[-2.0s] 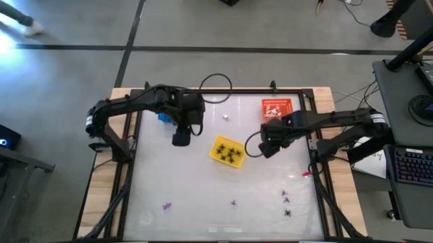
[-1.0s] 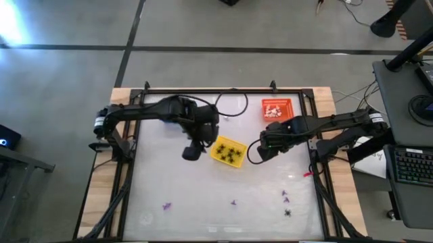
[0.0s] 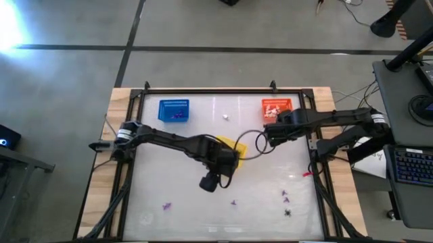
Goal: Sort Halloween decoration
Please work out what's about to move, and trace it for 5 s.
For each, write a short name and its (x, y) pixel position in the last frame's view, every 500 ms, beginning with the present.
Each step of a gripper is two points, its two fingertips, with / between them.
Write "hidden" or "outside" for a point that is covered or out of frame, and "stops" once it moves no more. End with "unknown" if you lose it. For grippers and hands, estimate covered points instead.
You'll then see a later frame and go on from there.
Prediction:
robot's left gripper: (224, 170)/(220, 178) (228, 173)/(225, 182) (230, 185)/(226, 193) (235, 196)/(231, 204) (233, 200)/(230, 209) (235, 202)/(233, 208) (233, 204)/(233, 205) (232, 202)/(232, 202) (227, 189)/(227, 189) (219, 166)/(219, 166) (204, 141)/(204, 141)
robot's right gripper: (284, 136)/(290, 133) (289, 126)/(296, 124) (291, 121)/(298, 119) (290, 120)/(297, 118) (290, 120)/(297, 118) (290, 120)/(297, 118) (290, 120)/(297, 118) (290, 120)/(297, 118) (291, 121)/(298, 119) (293, 124)/(300, 122) (293, 124)/(300, 122)

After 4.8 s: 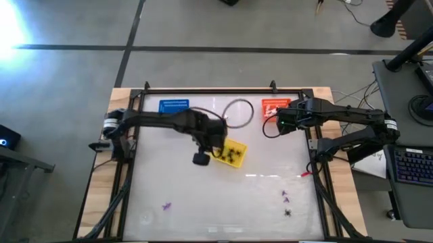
robot's left gripper: (212, 150)/(212, 150) (194, 132)/(194, 132) (185, 121)/(185, 121) (179, 107)/(179, 107) (175, 104)/(175, 104) (177, 109)/(177, 109) (176, 111)/(176, 112) (174, 106)/(176, 108) (172, 100)/(174, 103) stops
robot's right gripper: (293, 124)/(300, 122) (292, 124)/(299, 122) (285, 123)/(291, 121) (277, 121)/(283, 119) (267, 117)/(273, 115) (267, 117)/(272, 114) (266, 116)/(271, 113) (247, 113)/(251, 108) (229, 108)/(233, 105) (223, 112)/(227, 109) (224, 119)/(228, 116)

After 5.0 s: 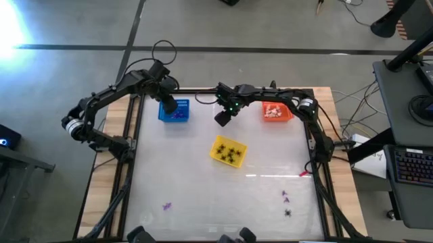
robot's left gripper: (172, 100)/(174, 102) (172, 99)/(174, 102) (172, 99)/(174, 102) (172, 99)/(174, 102) (172, 99)/(174, 102) (172, 100)/(174, 102) (172, 100)/(174, 103) (171, 101)/(173, 103) (178, 108)/(180, 111) (189, 113)/(191, 119) (192, 128)/(191, 135)
robot's right gripper: (224, 119)/(228, 116) (225, 120)/(228, 117) (228, 118)/(228, 118) (235, 115)/(235, 115) (246, 111)/(246, 111) (264, 111)/(264, 110) (276, 111)/(276, 111) (275, 109)/(279, 107) (280, 106)/(284, 103) (280, 104)/(285, 102) (278, 116)/(283, 114)

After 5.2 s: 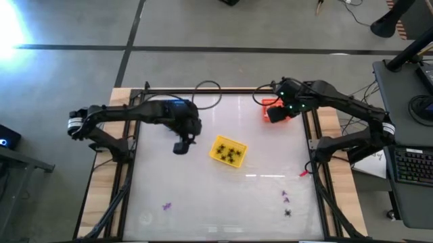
robot's left gripper: (197, 135)/(195, 142) (207, 143)/(205, 150) (200, 144)/(197, 151) (199, 144)/(197, 151) (198, 144)/(195, 151) (197, 144)/(195, 151) (196, 144)/(194, 151) (196, 144)/(195, 151) (196, 144)/(195, 151) (192, 141)/(190, 148) (180, 136)/(178, 144)
robot's right gripper: (276, 117)/(281, 116) (273, 115)/(278, 115) (275, 152)/(280, 151) (280, 182)/(286, 180) (285, 197)/(291, 195) (285, 201)/(291, 199) (287, 203)/(293, 201) (288, 202)/(291, 201) (288, 202)/(288, 202) (281, 206)/(281, 206) (263, 192)/(263, 192)

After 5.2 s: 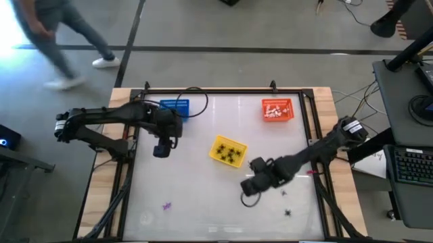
robot's left gripper: (175, 136)/(174, 143) (168, 135)/(167, 143) (168, 134)/(168, 141) (166, 128)/(167, 135) (156, 120)/(159, 126) (153, 116)/(157, 123) (153, 117)/(157, 122) (154, 117)/(158, 122) (155, 118)/(159, 124) (154, 118)/(158, 123) (152, 118)/(155, 125)
robot's right gripper: (256, 184)/(256, 184) (240, 162)/(240, 162) (227, 140)/(227, 140) (210, 124)/(210, 124) (197, 117)/(197, 117) (190, 113)/(190, 113) (186, 112)/(186, 112) (183, 110)/(183, 110) (182, 112)/(183, 111) (190, 112)/(192, 110) (205, 122)/(207, 119)

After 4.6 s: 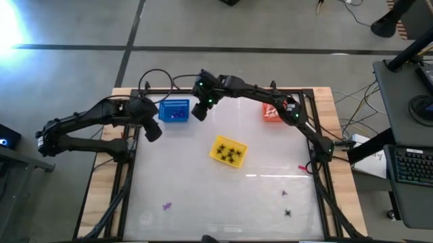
robot's left gripper: (153, 117)/(157, 123) (153, 119)/(156, 125) (155, 139)/(156, 145) (156, 160)/(155, 167) (161, 176)/(159, 183) (165, 192)/(163, 199) (170, 202)/(168, 210) (170, 203)/(169, 210) (171, 203)/(171, 206) (173, 207)/(173, 207) (170, 199)/(170, 199)
robot's right gripper: (193, 113)/(195, 110) (206, 127)/(208, 123) (209, 131)/(211, 128) (219, 133)/(222, 129) (228, 138)/(231, 134) (231, 142)/(235, 138) stops

